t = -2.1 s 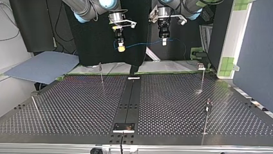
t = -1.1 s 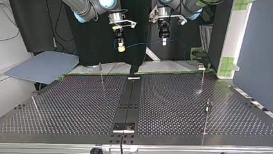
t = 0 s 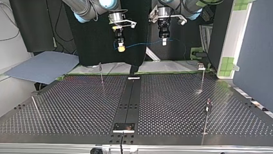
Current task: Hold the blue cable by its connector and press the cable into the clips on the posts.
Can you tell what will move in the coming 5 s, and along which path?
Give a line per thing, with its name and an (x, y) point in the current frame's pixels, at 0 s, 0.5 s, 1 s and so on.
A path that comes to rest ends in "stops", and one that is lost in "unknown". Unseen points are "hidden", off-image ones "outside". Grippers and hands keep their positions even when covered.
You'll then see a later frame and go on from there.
blue cable: (157, 41) (157, 41) (157, 41) (158, 41) (158, 39) (159, 37) (159, 38) (161, 45) (165, 54) (167, 60) (170, 61)
robot's left gripper: (164, 44) (164, 44) (164, 44) (164, 44) (164, 44) (166, 41) (166, 41) (167, 49) (175, 55) (174, 58) (181, 60)
robot's right gripper: (122, 49) (122, 49) (122, 49) (123, 47) (124, 44) (124, 45) (124, 45) (127, 47) (128, 56) (128, 68) (124, 72)

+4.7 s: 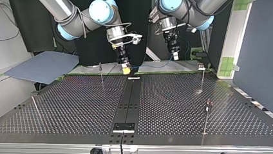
blue cable: (168, 62) (171, 60) (178, 69) (185, 76) (194, 82) (200, 89) (205, 97) (207, 100) (206, 100) stops
robot's left gripper: (176, 59) (184, 62) (193, 71) (198, 74) (205, 82) (215, 90) (230, 100) (233, 105) (231, 105) (227, 106) (230, 109)
robot's right gripper: (128, 70) (121, 76) (125, 82) (132, 82) (139, 84) (149, 88) (154, 93) (153, 95) (151, 96) (147, 97) (140, 100)

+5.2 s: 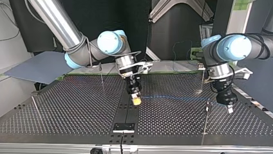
blue cable: (205, 99) (204, 98) (204, 98) (204, 98) (205, 98) (204, 98) (204, 98) (202, 99) (198, 102) stops
robot's left gripper: (230, 112) (233, 115) (233, 119) (234, 121) (233, 121) (232, 122) (230, 119) (226, 111) (217, 95) (220, 97) (218, 95)
robot's right gripper: (138, 100) (129, 103) (127, 108) (129, 112) (130, 115) (131, 117) (131, 116) (132, 115) (133, 114) (135, 113) (135, 112)

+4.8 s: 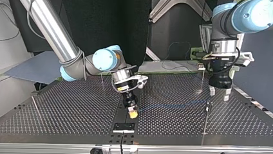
robot's left gripper: (220, 96) (218, 93) (216, 94) (217, 94) (220, 95) (223, 103) (220, 92) (217, 90) (216, 90) (208, 91) (202, 91)
robot's right gripper: (135, 112) (135, 112) (135, 112) (135, 112) (135, 112) (135, 112) (135, 112) (135, 112) (135, 112) (138, 109) (140, 106)

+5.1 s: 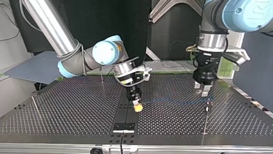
blue cable: (198, 101) (195, 101) (195, 100) (195, 100) (189, 90) (183, 80) (175, 78) (166, 75) (159, 75) (154, 74) (152, 75)
robot's left gripper: (201, 91) (193, 90) (187, 90) (185, 89) (197, 91) (201, 91) (199, 90) (182, 84) (171, 81) (169, 87) (164, 88)
robot's right gripper: (139, 106) (135, 102) (133, 103) (130, 102) (136, 98) (142, 95) (143, 95) (140, 97) (138, 98) (136, 98) (136, 98)

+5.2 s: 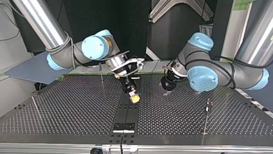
robot's left gripper: (164, 90) (167, 91) (164, 89) (163, 86) (161, 86) (159, 86) (153, 87) (149, 86) (147, 87) (145, 89) (140, 91)

